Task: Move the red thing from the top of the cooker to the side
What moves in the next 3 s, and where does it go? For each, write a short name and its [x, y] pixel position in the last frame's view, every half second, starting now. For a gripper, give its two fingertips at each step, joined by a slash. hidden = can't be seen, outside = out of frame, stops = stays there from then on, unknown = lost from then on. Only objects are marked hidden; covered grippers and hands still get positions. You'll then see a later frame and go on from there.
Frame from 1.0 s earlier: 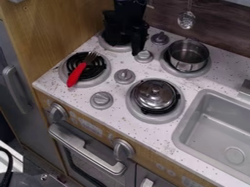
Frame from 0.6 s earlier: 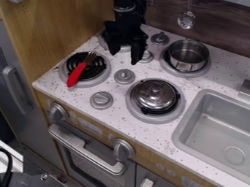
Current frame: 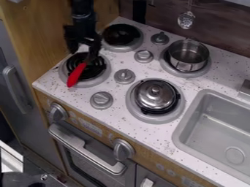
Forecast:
red-handled fork: [81, 69] [81, 69] [79, 70] [84, 68] [126, 56] [126, 58] [126, 58]
black robot gripper: [73, 53]/[92, 62] [66, 67]/[85, 74] [66, 73]/[80, 77] [77, 70]/[83, 74] [119, 58]/[125, 61] [118, 60]/[126, 64] [112, 60]/[128, 67]

